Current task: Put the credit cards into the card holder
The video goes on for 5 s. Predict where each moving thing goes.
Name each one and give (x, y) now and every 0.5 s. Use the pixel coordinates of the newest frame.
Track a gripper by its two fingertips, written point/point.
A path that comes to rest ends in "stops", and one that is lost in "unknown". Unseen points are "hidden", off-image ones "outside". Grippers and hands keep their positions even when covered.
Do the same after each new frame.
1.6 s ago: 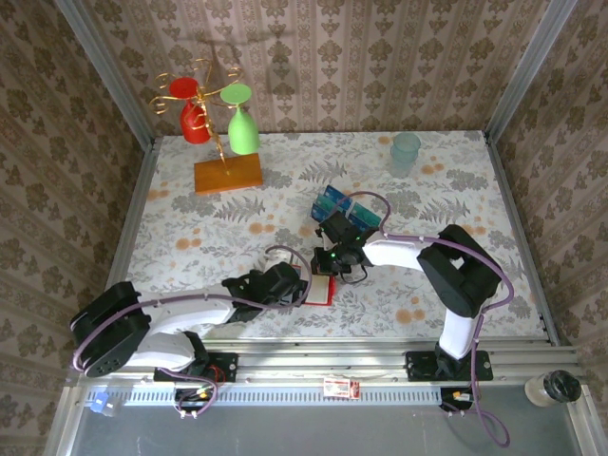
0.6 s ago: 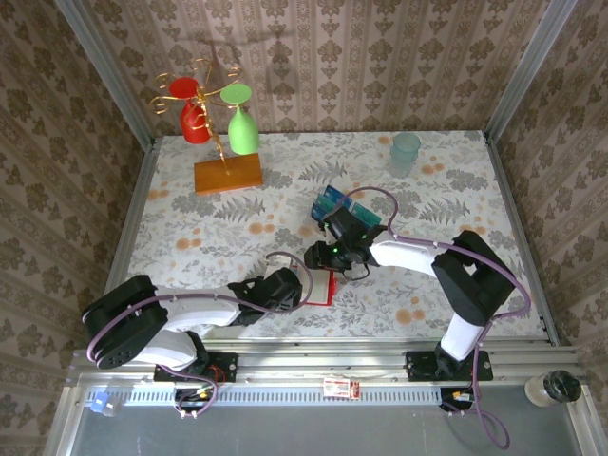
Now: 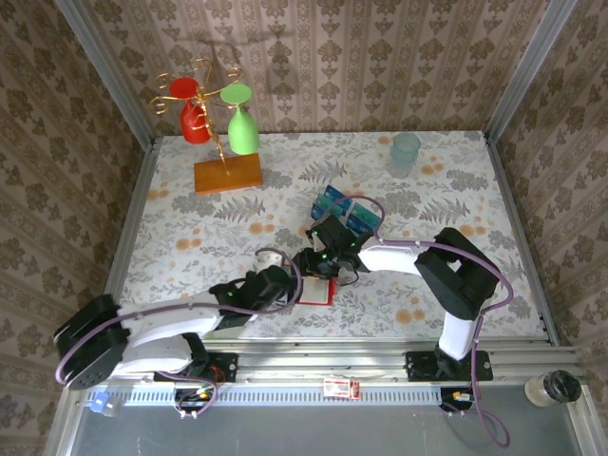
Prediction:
teal credit card: hidden hidden hidden (352, 241) (352, 241) (352, 241) (352, 241) (349, 234) (333, 253) (314, 280) (324, 276)
robot's left gripper: (268, 275)/(296, 280) (235, 271)/(267, 271) (230, 276)/(264, 276) (242, 274)/(276, 276) (250, 266)/(283, 269) (255, 265)/(288, 269) (255, 266)/(287, 269) (256, 267)/(288, 271) (253, 267)/(286, 273) (246, 275)/(278, 279) (247, 273)/(279, 277)
robot's right gripper: (293, 272)/(304, 274) (271, 273)/(284, 275) (269, 268)/(282, 271) (312, 227)/(326, 228) (346, 232)/(357, 229) (351, 234)/(359, 229) (355, 234)/(357, 233) (350, 230)/(350, 230) (332, 253)/(332, 253) (322, 280)/(322, 280) (345, 279)/(345, 279)

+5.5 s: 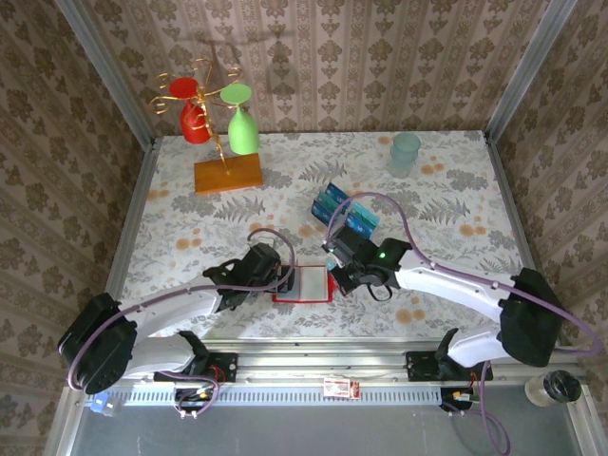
teal credit card: (333, 271) (315, 272) (305, 273) (306, 273) (306, 273) (306, 275) (307, 278) (307, 281) stops
robot's left gripper: (254, 268)/(287, 272) (250, 273)/(283, 278) (244, 279)/(277, 283) stops
robot's right gripper: (342, 274)/(342, 274) (319, 279)/(319, 279) (311, 275)/(311, 275) (313, 274)/(313, 274) (313, 275)/(313, 275) (314, 278)/(314, 278) (314, 280)/(314, 280) (315, 284)/(315, 284) (314, 286)/(314, 286) stops

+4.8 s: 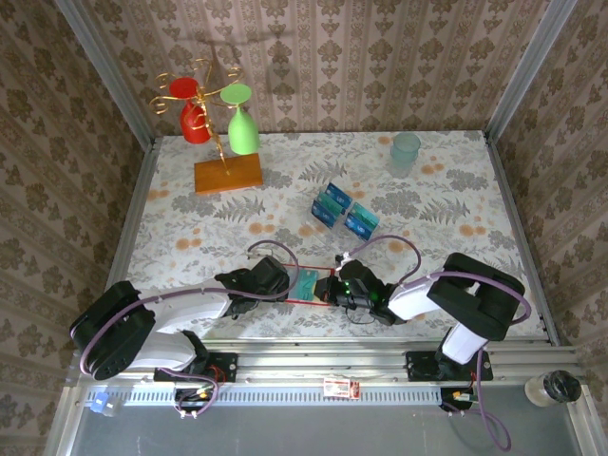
teal credit card: (306, 285) (304, 285) (301, 285) (297, 284) (291, 283) (287, 282) stops
robot's left gripper: (247, 279)/(280, 282) (248, 279)/(281, 282) (246, 280)/(279, 283) (235, 281)/(269, 281) (230, 287)/(263, 287) (232, 287)/(265, 287) (226, 284)/(259, 281) stops
robot's right gripper: (314, 289)/(314, 289) (313, 289)/(313, 289) (300, 284)/(307, 286) (308, 278)/(310, 278) (303, 283)/(303, 283) (293, 281)/(293, 281) (297, 273)/(297, 273) (299, 278)/(299, 278) (294, 277)/(294, 277) (294, 277)/(294, 277) (293, 271)/(294, 271)

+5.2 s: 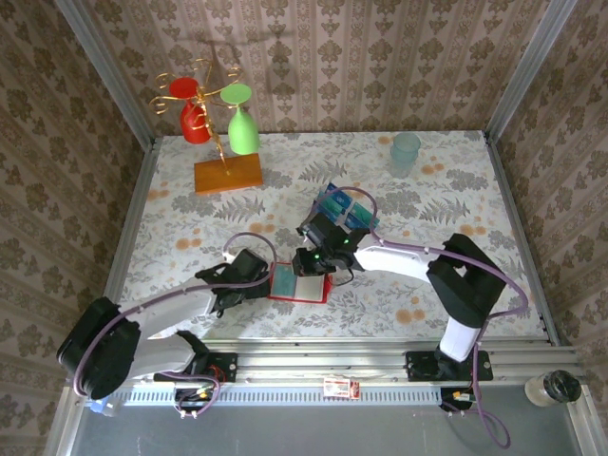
robot's left gripper: (227, 283)/(260, 281) (232, 275)/(266, 272) (253, 274)/(286, 275) (261, 272)/(294, 273) (263, 277)/(296, 280) (265, 281)/(293, 284) (265, 281)/(289, 283) (264, 280)/(295, 283) (266, 282)/(298, 287) (266, 282)/(292, 286) (266, 282)/(292, 285)
robot's right gripper: (296, 269)/(299, 269) (319, 282)/(321, 282) (320, 271)/(322, 271) (315, 277)/(316, 277) (310, 276)/(310, 276) (307, 276)/(307, 276) (303, 269)/(314, 269) (312, 274)/(314, 274) (305, 274)/(306, 274) (298, 273)/(308, 273) (304, 274)/(315, 275)

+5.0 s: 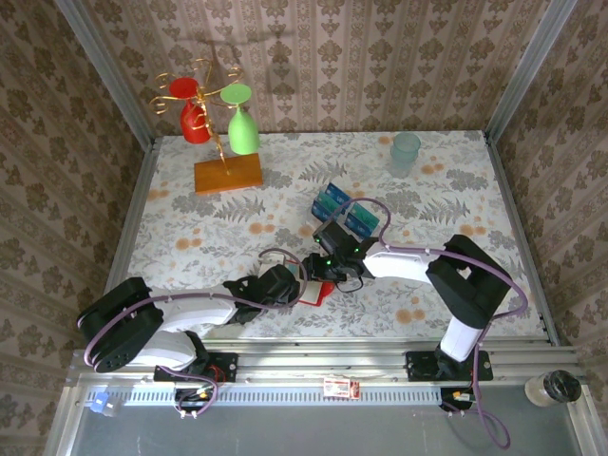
robot's left gripper: (266, 282)/(292, 285) (266, 282)/(292, 285) (259, 279)/(291, 282) (233, 271)/(267, 269) (233, 271)/(266, 268) (237, 272)/(270, 270) (250, 259)/(283, 260) (251, 270)/(283, 273) stops
robot's right gripper: (303, 274)/(315, 275) (300, 273)/(311, 275) (292, 273)/(304, 274) (272, 267)/(285, 269) (270, 268)/(283, 270) (301, 224)/(315, 226) (346, 214)/(359, 212) (341, 239)/(351, 238) (307, 271)/(313, 271) (326, 270)/(330, 270) (319, 269)/(335, 268)

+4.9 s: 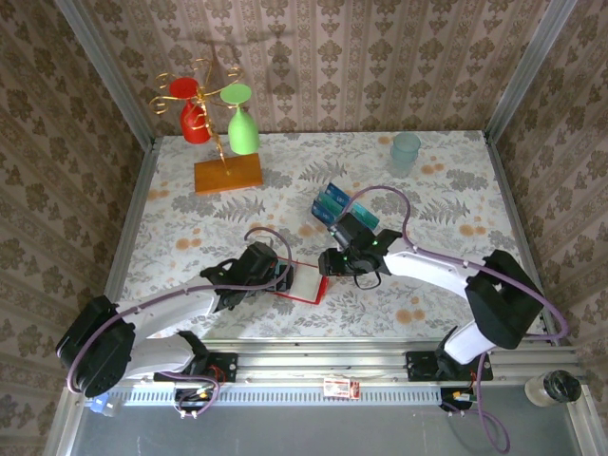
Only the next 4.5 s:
red card holder: (295, 280) (295, 280) (297, 280) (297, 280) (297, 280) (298, 280) (301, 280) (307, 280) stops
robot's left gripper: (253, 268)/(285, 271) (253, 269)/(285, 272) (253, 268)/(286, 271) (261, 264)/(292, 264) (265, 268)/(295, 268) (271, 264)/(299, 264) (287, 263)/(313, 263) (296, 268)/(323, 269) (307, 269)/(334, 271) (308, 273)/(335, 275)
robot's right gripper: (324, 267)/(339, 267) (326, 280)/(327, 280) (331, 273)/(331, 273) (331, 275)/(331, 275) (329, 275)/(329, 275) (328, 275)/(328, 275) (325, 274)/(325, 274) (338, 252)/(350, 254) (370, 244)/(381, 248) (369, 249)/(381, 253)

